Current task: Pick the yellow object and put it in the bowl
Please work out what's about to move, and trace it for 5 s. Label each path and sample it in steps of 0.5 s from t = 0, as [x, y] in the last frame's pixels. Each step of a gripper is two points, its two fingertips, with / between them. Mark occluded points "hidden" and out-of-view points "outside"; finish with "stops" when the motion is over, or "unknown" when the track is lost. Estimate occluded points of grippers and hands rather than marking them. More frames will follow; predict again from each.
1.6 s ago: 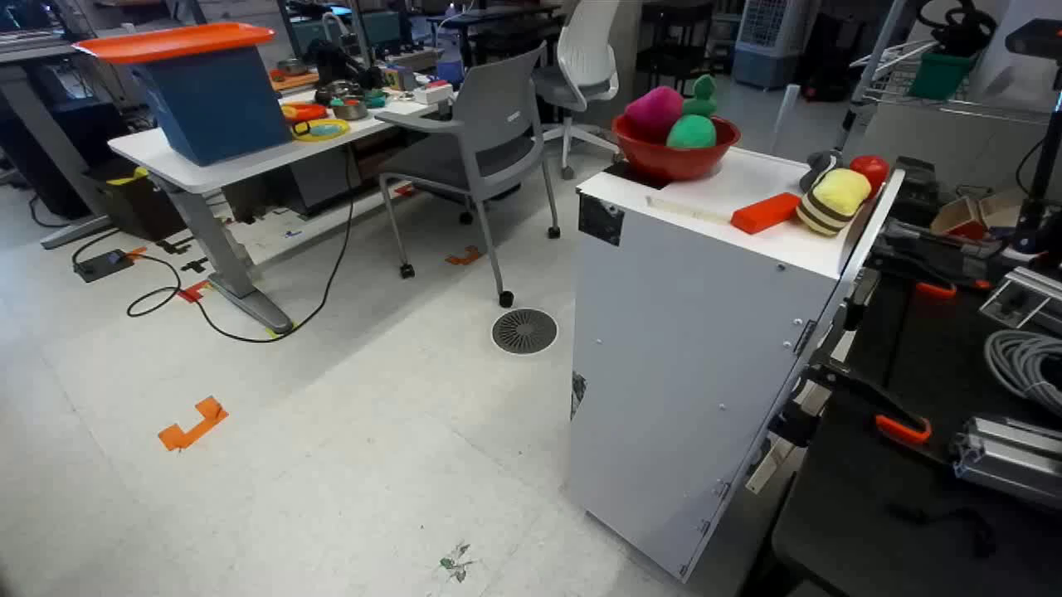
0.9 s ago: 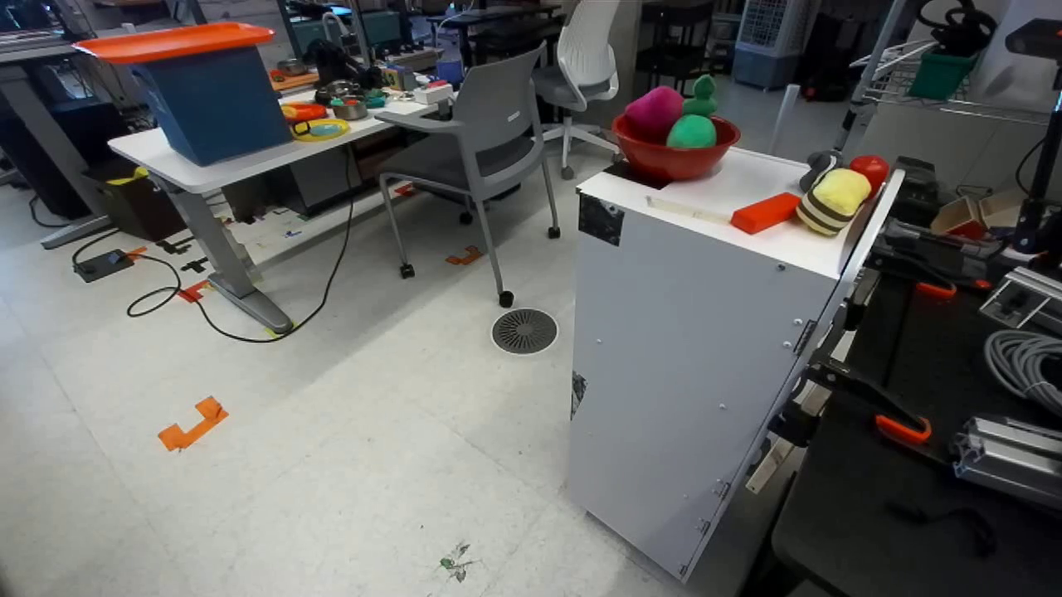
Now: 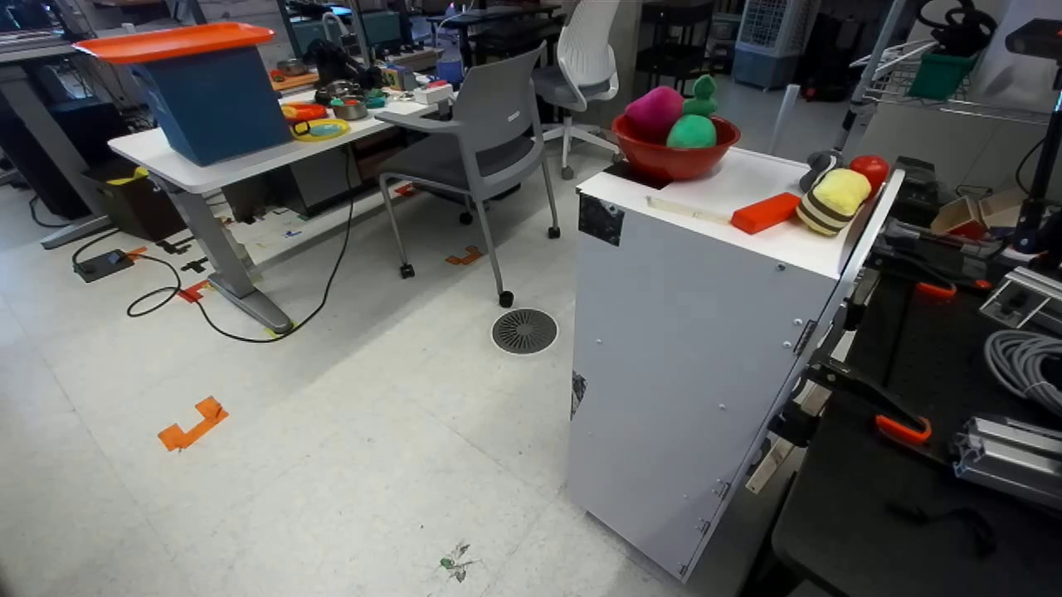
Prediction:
gripper: outside outside outside outside outside outside outside outside outside outside outside/[910, 4]

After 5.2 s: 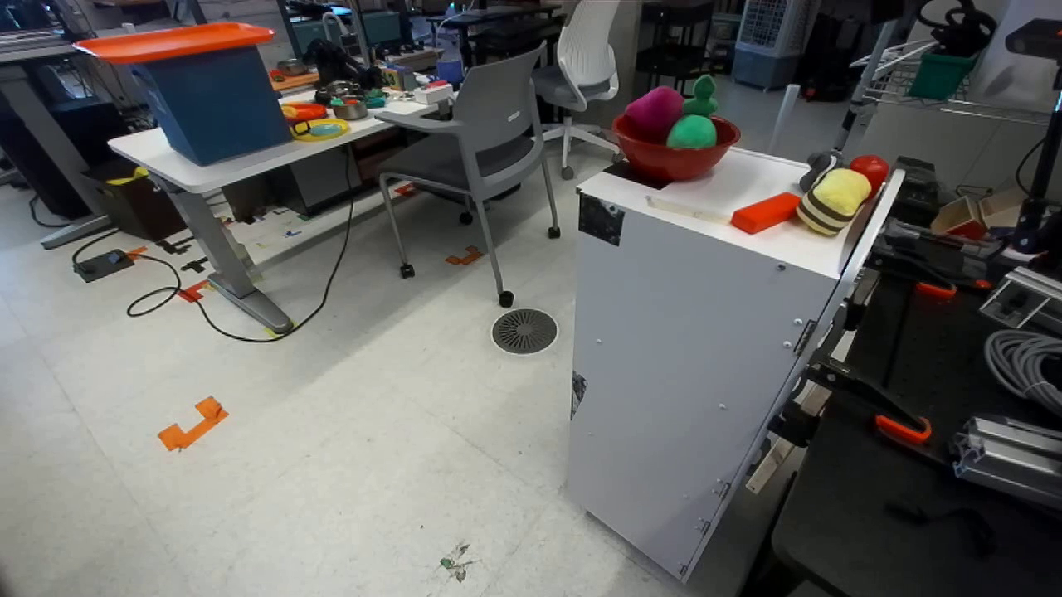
gripper: outside/[889, 18] [900, 1]/[869, 34] [879, 2]/[841, 29] [859, 66]/[841, 77] [863, 114]/[850, 123] [874, 124]/[842, 132] [896, 129]/[860, 141] [910, 111]/[878, 129] [905, 101]/[873, 119] [903, 99]/[874, 122] [877, 99]/[849, 126]

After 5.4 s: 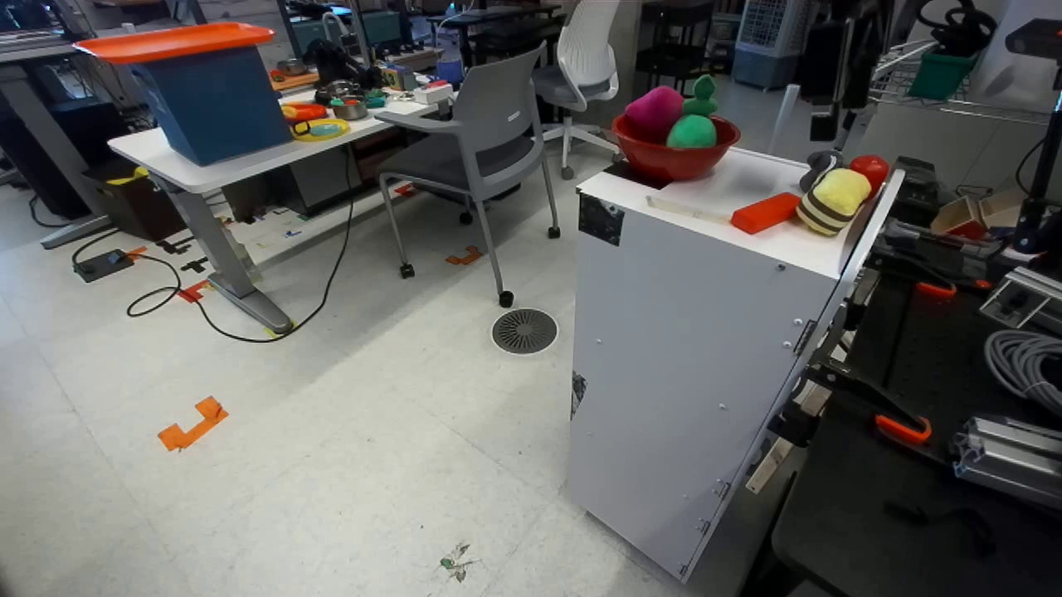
gripper: [853, 108]/[824, 138] [832, 112]/[801, 144] [822, 132]/[791, 164] [825, 151]/[794, 183] [832, 165]/[797, 194] [840, 176]/[804, 203] [858, 176]/[823, 203] [869, 179]/[839, 203] [866, 188]/[849, 201] [863, 188]/[852, 196] [871, 176]/[869, 177]

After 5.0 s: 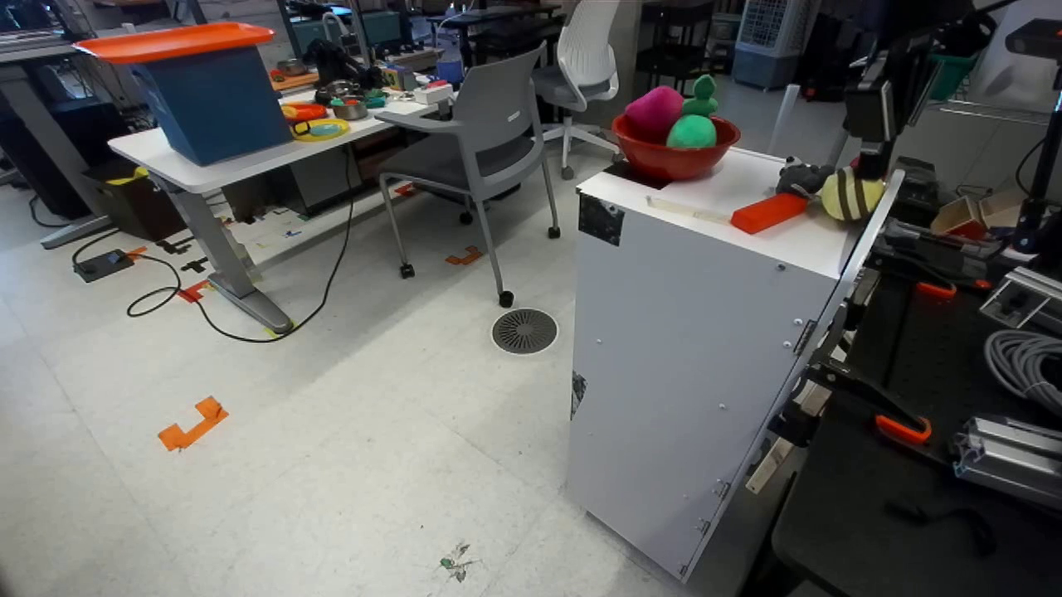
yellow striped plush toy: [851, 194] [859, 181] [871, 157] [896, 118] [898, 79] [900, 40] [868, 33] [819, 43] [770, 52] [748, 51] [737, 45]
gripper: [871, 176]/[869, 177] [881, 162]/[880, 163] [896, 139]/[895, 139] [924, 100]/[922, 100] [947, 62]/[945, 62] [943, 17]/[941, 17] outside [797, 23]/[795, 22] [773, 38]/[772, 38] [760, 0]/[758, 1] outside

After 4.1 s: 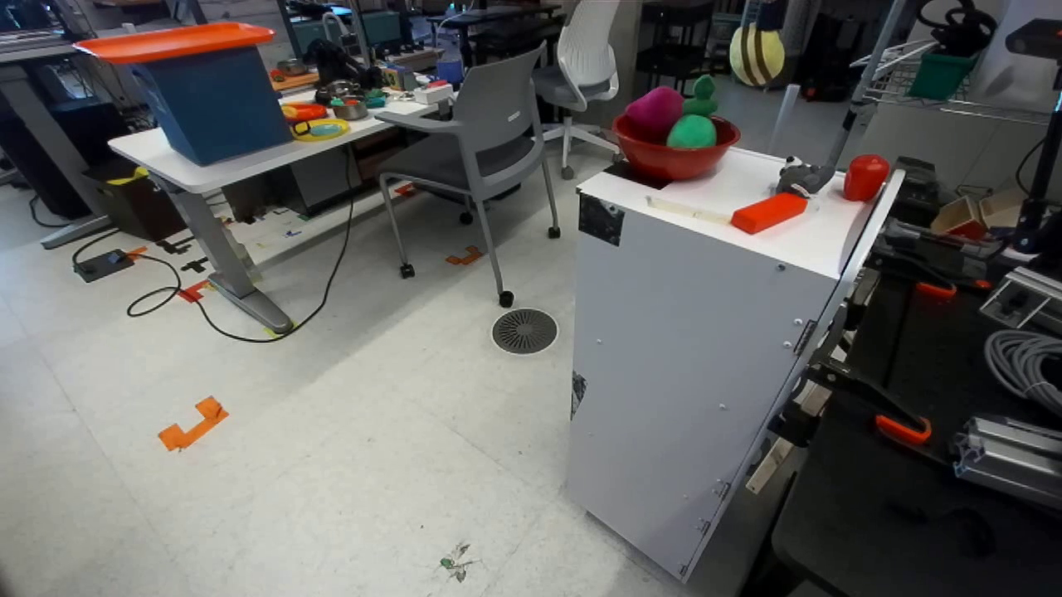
yellow striped plush toy: [757, 55] [745, 49] [734, 43] [724, 41] [731, 86] [725, 119] [702, 126] stops
gripper: [770, 31]/[769, 31] outside outside [744, 22]/[743, 22] [752, 33]/[751, 33] [762, 27]/[748, 30] [770, 17]/[747, 19] [806, 31]/[775, 33] [886, 28]/[847, 27] [961, 25]/[940, 29] [982, 24]/[990, 37]

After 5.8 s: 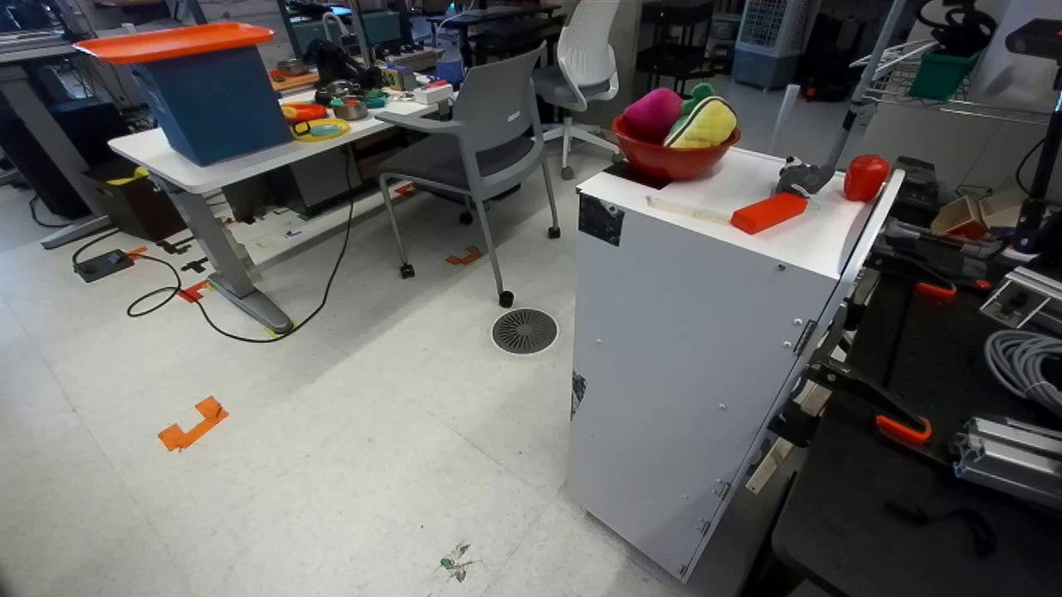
gripper: outside/[959, 2] outside outside/[885, 8] [926, 7]/[882, 19] [936, 15]/[899, 20] [936, 16]/[899, 21] [934, 18]/[897, 25] [936, 18]/[896, 25] [933, 41]/[891, 48] [904, 72]/[860, 82] [867, 84]/[821, 93]

